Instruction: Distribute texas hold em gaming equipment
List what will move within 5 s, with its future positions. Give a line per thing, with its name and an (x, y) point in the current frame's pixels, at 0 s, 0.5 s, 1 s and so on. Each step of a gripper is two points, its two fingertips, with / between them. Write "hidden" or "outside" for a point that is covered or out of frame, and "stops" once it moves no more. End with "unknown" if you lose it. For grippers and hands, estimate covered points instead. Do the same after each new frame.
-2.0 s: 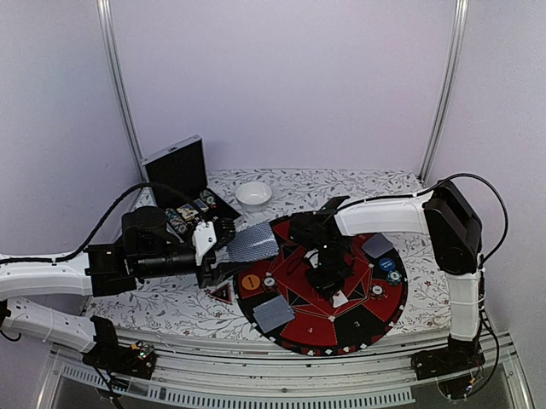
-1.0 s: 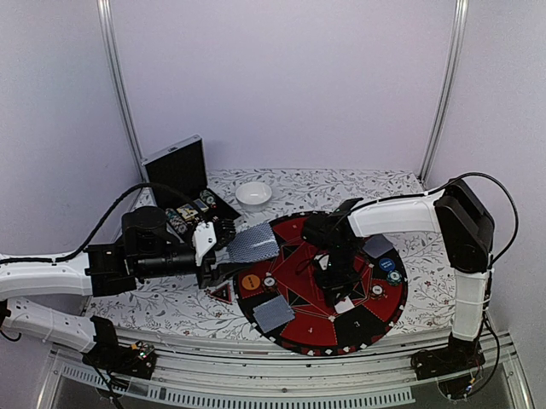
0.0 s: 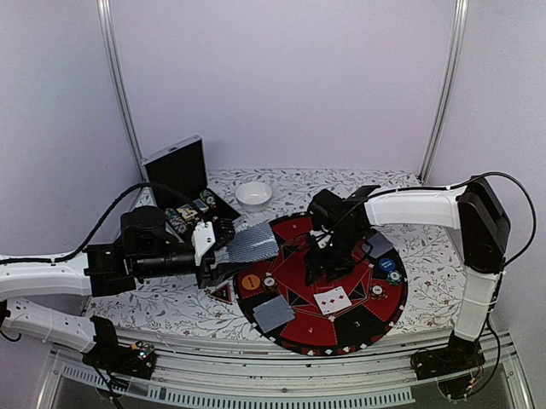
eight of diamonds card: (253, 243) (253, 243) (253, 243) (253, 243) (253, 243) (253, 244) (253, 245) (257, 244) (263, 241) (270, 236) (308, 223)
robot's right gripper: (307, 284)/(326, 282) (341, 313)/(344, 313) (333, 321)/(335, 320) (327, 316)/(328, 316) (320, 310)/(328, 308) (292, 226)/(315, 214) (250, 246)/(270, 226) (264, 242)/(283, 227) (273, 238)/(277, 235) (282, 232)/(282, 231) (312, 209)/(312, 208)

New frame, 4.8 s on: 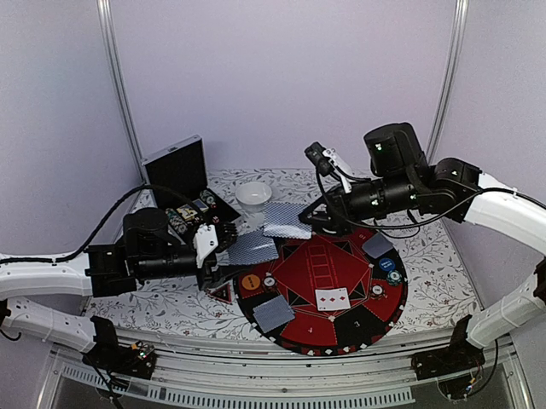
eight of diamonds card: (288, 221) (352, 227) (381, 260) (351, 272) (337, 276) (332, 275) (330, 273) (330, 273) (330, 273) (331, 276) (332, 279)
robot's right gripper: (301, 218)/(301, 217) (359, 226)/(360, 226) (383, 255)/(384, 254) (343, 276)/(344, 276) (324, 279)/(325, 279) (320, 275)/(321, 275) (307, 258)/(322, 260) (319, 246)/(320, 246) (324, 260)/(325, 260) (328, 269)/(329, 268) (329, 270)/(332, 269)

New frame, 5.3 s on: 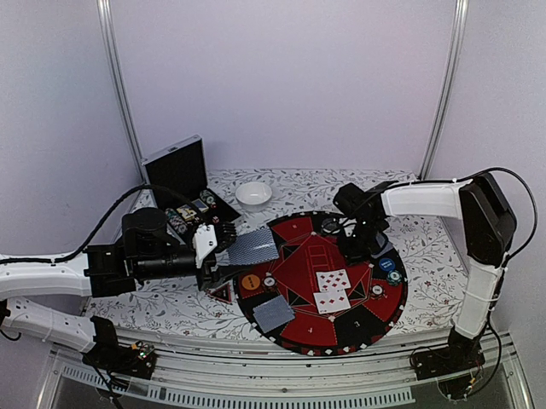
robot's right gripper: (347, 266)/(349, 266) (351, 278)/(353, 278) (343, 280)/(344, 280) (330, 250)/(362, 243) (268, 222)/(289, 201) (256, 244)/(277, 221) (264, 240)/(283, 219) (269, 238)/(270, 235) (273, 235)/(276, 233) (267, 244)/(279, 231) (264, 241)/(276, 229)

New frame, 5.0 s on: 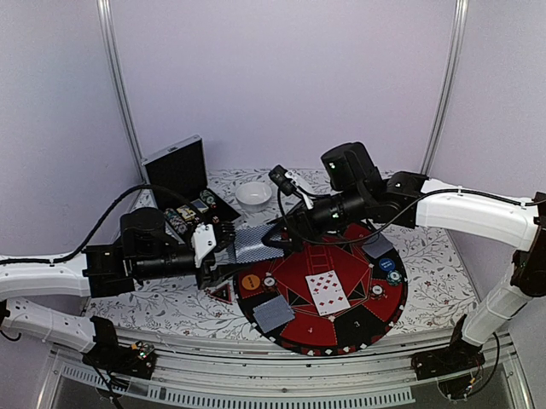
black-suit face card: (258, 244) (265, 241) (277, 235) (307, 214) (352, 214) (345, 252) (334, 260) (325, 259) stops
robot's right gripper: (264, 241)/(276, 229) (273, 234)/(277, 230) (285, 233)/(286, 232) (322, 198)/(322, 198) (362, 217)/(363, 216) (344, 258)/(345, 257) (323, 265)/(324, 264) (306, 261)/(315, 259) (299, 232)/(308, 232) (311, 244)/(312, 243) (322, 249)/(322, 248)

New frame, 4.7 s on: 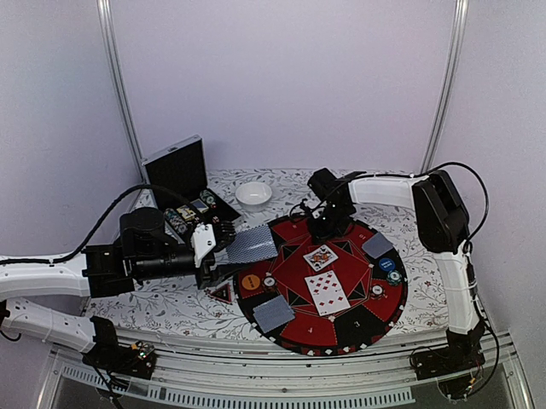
blue-backed playing card: (251, 244) (252, 245) (252, 245) (252, 245) (252, 245) (252, 245) (251, 245) (252, 241) (257, 236) (269, 226) (299, 200)
robot's right gripper: (316, 243)/(317, 243) (321, 251)/(322, 250) (337, 237)/(338, 237) (337, 257)/(338, 257) (331, 260)/(332, 260) (323, 218)/(354, 210) (259, 229)/(275, 204) (251, 243)/(270, 219) (261, 236)/(269, 224) (273, 227)/(274, 226) (309, 194)/(310, 194)

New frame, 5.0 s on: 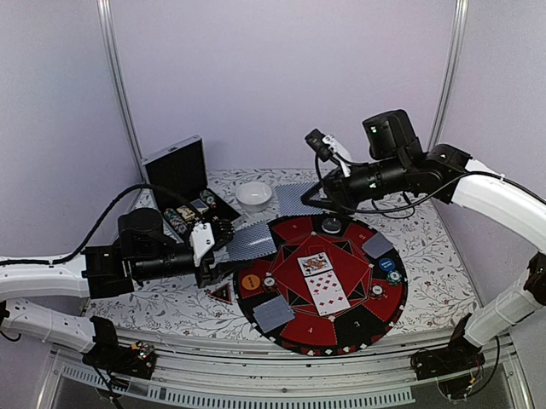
blue-backed playing card: (299, 199) (300, 217) (299, 239) (308, 244) stops
blue-backed playing card: (251, 241) (251, 241) (251, 241) (251, 241) (251, 241) (251, 241) (252, 241) (252, 241) (251, 241) (253, 241) (263, 236)
robot's right gripper: (304, 199)/(304, 199) (305, 214)/(305, 213) (303, 238)/(303, 238) (312, 243)/(313, 243) (312, 245)/(312, 245) (309, 245)/(314, 242) (310, 232)/(327, 215) (293, 173)/(307, 148) (250, 233)/(260, 203) (255, 236)/(270, 207) (265, 230)/(268, 222)

